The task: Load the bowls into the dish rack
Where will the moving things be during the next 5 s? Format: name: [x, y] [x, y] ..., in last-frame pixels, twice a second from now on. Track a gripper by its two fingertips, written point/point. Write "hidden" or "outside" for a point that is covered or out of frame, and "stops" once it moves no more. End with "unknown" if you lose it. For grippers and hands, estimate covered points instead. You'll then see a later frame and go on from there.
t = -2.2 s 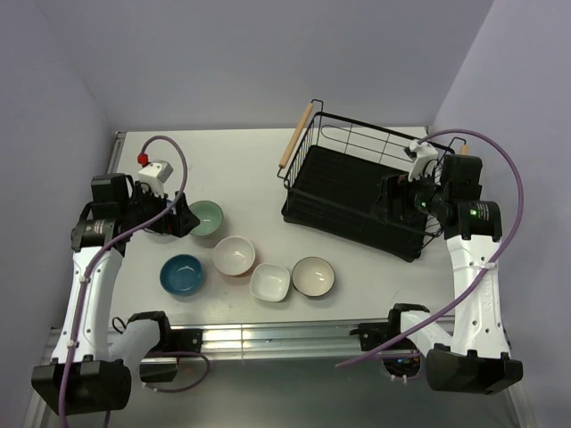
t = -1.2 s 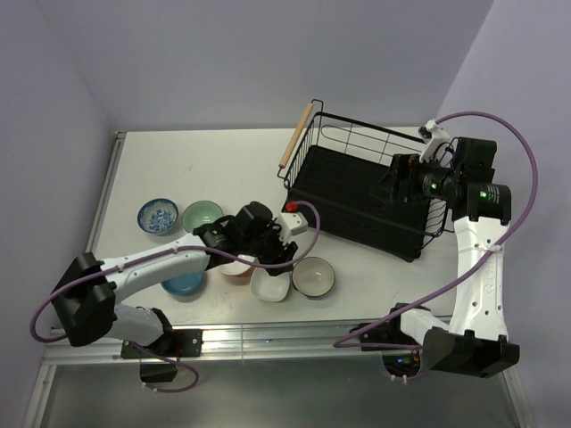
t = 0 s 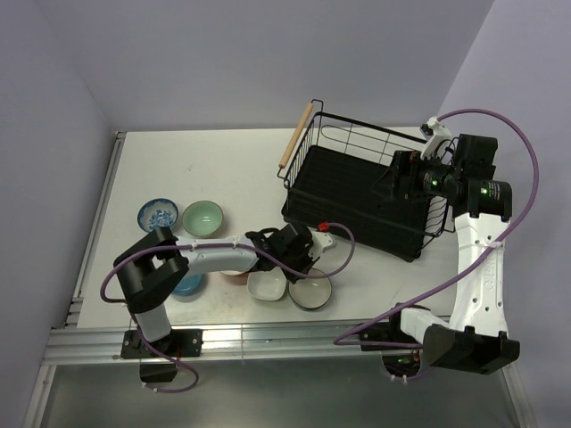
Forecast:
teal bowl with cream interior: [310, 290] [313, 276] [324, 225] [336, 169] [346, 152] stops
robot's left gripper: [305, 275]/[306, 276] [310, 264]/[311, 265] [304, 169]/[305, 170] [327, 152]/[328, 152] [341, 147]/[342, 147] stops
robot's right gripper: [373, 187]/[399, 185] [375, 185]/[402, 183] [379, 156]/[405, 155] [377, 145]/[396, 153] [366, 151]/[384, 162] [351, 149]/[368, 160] [350, 149]/[362, 158] stops

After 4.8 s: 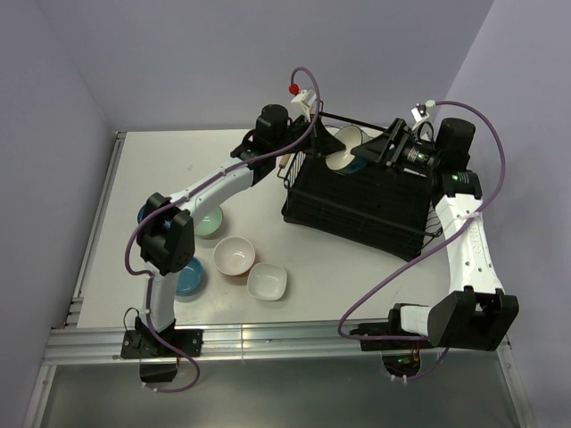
teal bowl with cream interior: [348, 150] [346, 154] [357, 157] [372, 163] [389, 174] [405, 186] [415, 190] [416, 185] [415, 183] hidden hidden
robot's left gripper: [344, 146]/[345, 147] [343, 147]/[349, 148] [341, 147]/[352, 149] [335, 148]/[349, 151] [323, 139]/[340, 145] [307, 137]/[325, 143] [291, 141]/[309, 146] [287, 145]/[305, 149] [282, 148]/[301, 153] [277, 150]/[296, 156] [273, 150]/[293, 156]
robot's right gripper: [352, 150]/[361, 159] [352, 152]/[362, 162] [360, 152]/[371, 163] [371, 158]/[386, 170] [386, 167]/[404, 180] [399, 175]/[420, 186] [407, 178]/[430, 186] [403, 174]/[428, 177] [402, 173]/[426, 172] stops

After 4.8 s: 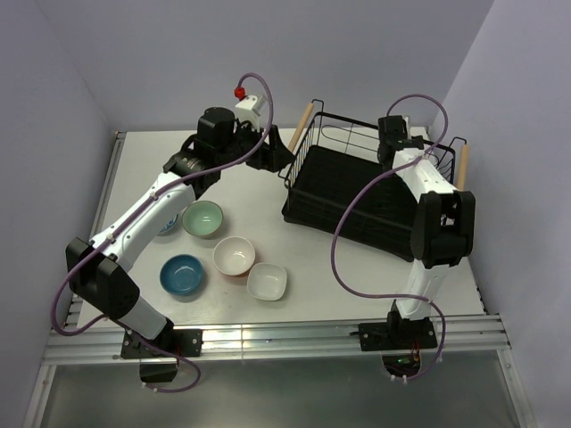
pale green bowl: [203, 218] [203, 218] [203, 218] [203, 218] [203, 218] [203, 218] [203, 218] [203, 218] [206, 218] [202, 209] [192, 162]
robot's left gripper: [274, 150]/[294, 157] [272, 150]/[292, 156] [268, 149]/[290, 156] [255, 146]/[279, 153] [195, 156]/[218, 156] [161, 181]/[183, 182] [176, 197]/[191, 202] [190, 204]/[202, 210] [200, 209]/[206, 213] [200, 211]/[200, 211] [177, 154]/[178, 154]
robot's right gripper: [401, 176]/[424, 171] [394, 181]/[422, 175] [393, 181]/[421, 175] [387, 177]/[417, 173] [389, 170]/[420, 168] [379, 168]/[410, 167] [371, 165]/[400, 164] [370, 165]/[397, 165] [369, 165]/[395, 165] [371, 163]/[398, 164] [369, 159]/[394, 162]

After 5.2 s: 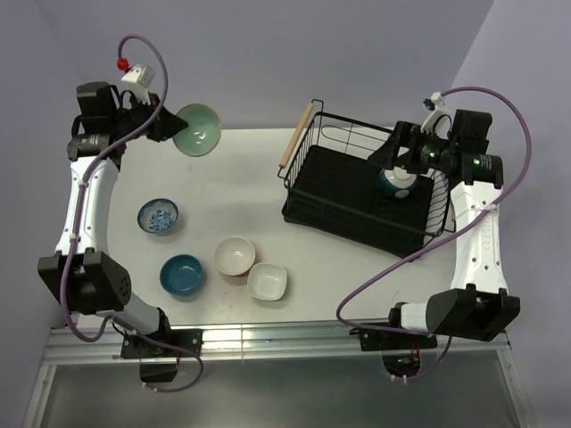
pale green bowl: [196, 130] [286, 140] [330, 160] [342, 167] [342, 166] [342, 167] [345, 167] [366, 151] [373, 154] [375, 160] [377, 164]
robot's left gripper: [187, 123]/[187, 123] [286, 127]/[286, 127] [328, 156]/[328, 156] [338, 160]/[338, 160] [338, 160]/[338, 160] [338, 161]/[339, 161] [333, 158]/[341, 161] [309, 140]/[320, 145] [271, 130]/[285, 134] [248, 139]/[265, 142] [244, 143]/[261, 147]
robot's right gripper: [369, 158]/[392, 161] [367, 159]/[386, 157] [361, 169]/[374, 175] [351, 164]/[366, 173] [346, 165]/[359, 175] [345, 166]/[355, 175] [346, 168]/[357, 173] [364, 151]/[382, 151] [365, 156]/[388, 151] [357, 161]/[380, 153] [360, 162]/[382, 152]

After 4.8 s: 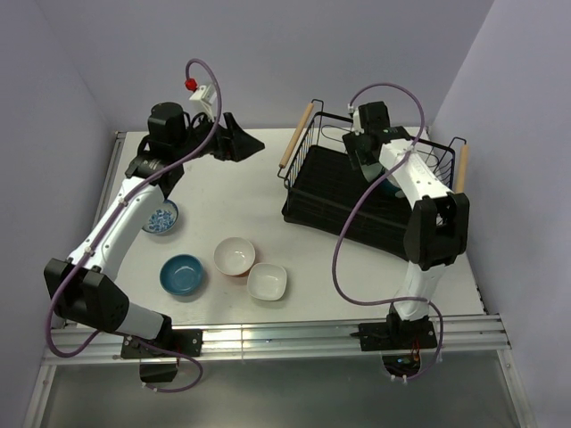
pale green bowl: [377, 164] hidden hidden hidden hidden hidden [369, 173] [369, 174] [366, 179] [360, 187] [360, 187]
robot's left gripper: [246, 140]/[263, 144] [241, 144]/[259, 147] [239, 143]/[257, 146] [238, 144]/[256, 147] [236, 144]/[254, 147] stops
robot's right gripper: [359, 165]/[381, 156] [363, 163]/[383, 152] [365, 165]/[384, 153] [365, 171]/[382, 157] [366, 172]/[383, 157] [359, 181]/[379, 162] [355, 182]/[376, 162] [354, 184]/[375, 164] [348, 186]/[369, 165] [344, 191]/[364, 170] [344, 182]/[349, 178]

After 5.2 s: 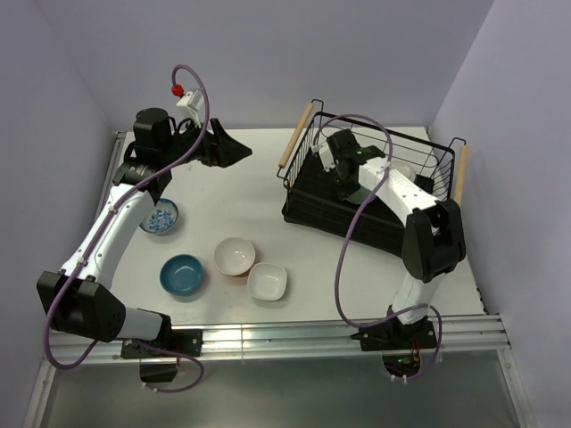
pale green bowl: [360, 187] [362, 181] [360, 168] [360, 167] [360, 167] [365, 167] [367, 167] [367, 169] [367, 182] [361, 182] [359, 182]
robot's left gripper: [234, 146]/[251, 150] [234, 147]/[250, 151] [233, 147]/[250, 151] [233, 149]/[249, 153] [228, 152]/[244, 155] [221, 154]/[239, 156] [221, 155]/[238, 157] [219, 156]/[237, 158] [213, 156]/[232, 157] [197, 161]/[217, 161] [117, 202]/[141, 195]
robot's right gripper: [344, 197]/[344, 197] [353, 196]/[353, 196] [362, 182]/[362, 182] [338, 153]/[338, 153] [344, 167]/[344, 167] [350, 173]/[350, 173] [352, 157]/[352, 157] [358, 155]/[358, 155] [366, 163]/[366, 163] [356, 150]/[368, 145] [343, 139]/[370, 130]

